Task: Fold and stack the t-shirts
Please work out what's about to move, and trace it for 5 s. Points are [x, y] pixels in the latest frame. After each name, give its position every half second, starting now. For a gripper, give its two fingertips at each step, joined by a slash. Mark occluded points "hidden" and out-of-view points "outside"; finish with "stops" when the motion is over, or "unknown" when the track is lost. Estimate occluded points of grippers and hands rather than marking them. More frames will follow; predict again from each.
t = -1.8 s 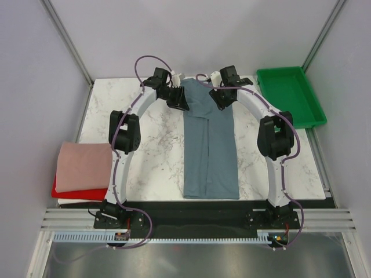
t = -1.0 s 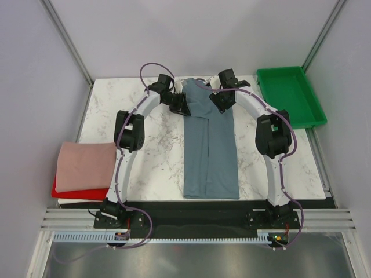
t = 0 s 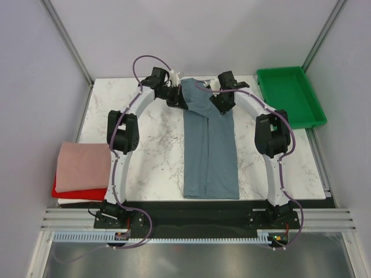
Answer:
blue-grey t-shirt: [209, 139] [209, 139] [209, 139] [209, 139] [209, 139] [209, 139] [209, 129] [208, 116] [208, 113] stops
robot's left gripper: [188, 109]/[188, 109] [179, 120]/[183, 120] [167, 142]/[173, 139] [174, 180]/[183, 176] [180, 190]/[188, 188] [185, 191]/[188, 190] [187, 179]/[187, 179] [188, 141]/[188, 141] [188, 127]/[188, 127] [180, 119]/[190, 120] [170, 129]/[183, 129]
robot's right gripper: [221, 113]/[227, 109] [222, 113]/[228, 109] [234, 135]/[242, 133] [230, 180]/[238, 183] [232, 188]/[241, 191] [231, 190]/[237, 193] [232, 181]/[232, 181] [232, 142]/[232, 142] [229, 124]/[229, 124] [226, 115]/[230, 117] [241, 124]/[246, 128]

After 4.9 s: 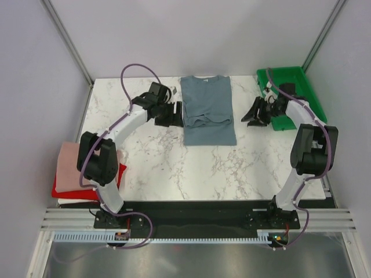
blue-grey t-shirt: [208, 111] [208, 111] [208, 111] [209, 112] [210, 114] [212, 117] [213, 115] [215, 108] stops
robot's left gripper: [170, 126]/[183, 126] [178, 154]/[188, 149] [187, 148]/[191, 145] [189, 147]/[189, 147] [188, 133]/[188, 133] [187, 131]/[187, 131] [190, 133]/[190, 133] [190, 95]/[198, 94] [179, 103]/[190, 101] [185, 120]/[191, 113] [196, 118]/[201, 112]
robot's right gripper: [241, 121]/[247, 124] [235, 140]/[239, 146] [233, 140]/[236, 145] [230, 143]/[230, 143] [234, 142]/[234, 142] [237, 138]/[237, 138] [237, 126]/[237, 126] [232, 88]/[233, 91] [228, 82]/[228, 85] [221, 101]/[222, 104] [218, 112]/[218, 115]

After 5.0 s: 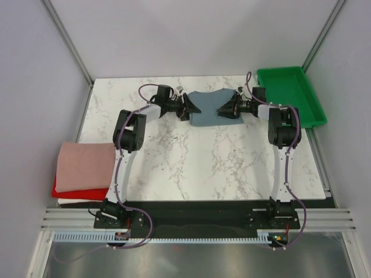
blue-grey t-shirt: [215, 107] [197, 125] [178, 143] [158, 155] [138, 162] [119, 155] [109, 156] [101, 161] [90, 161] [86, 162] [86, 162]
robot's left gripper: [197, 118]/[201, 112] [196, 122]/[196, 122] [165, 144]/[165, 144] [139, 160]/[139, 160] [122, 161]/[122, 161] [105, 151]/[105, 151] [91, 156]/[91, 156] [74, 168]/[74, 168] [59, 166]/[59, 166] [43, 145]/[57, 151] [84, 107]/[107, 114]
robot's right gripper: [217, 112]/[218, 115] [221, 100]/[221, 102] [253, 80]/[253, 81] [267, 88]/[275, 87] [266, 97]/[274, 97] [264, 98]/[271, 98] [262, 99]/[268, 101] [260, 98]/[265, 99] [256, 96]/[261, 98] [253, 95]/[263, 98] [247, 104]/[262, 101]

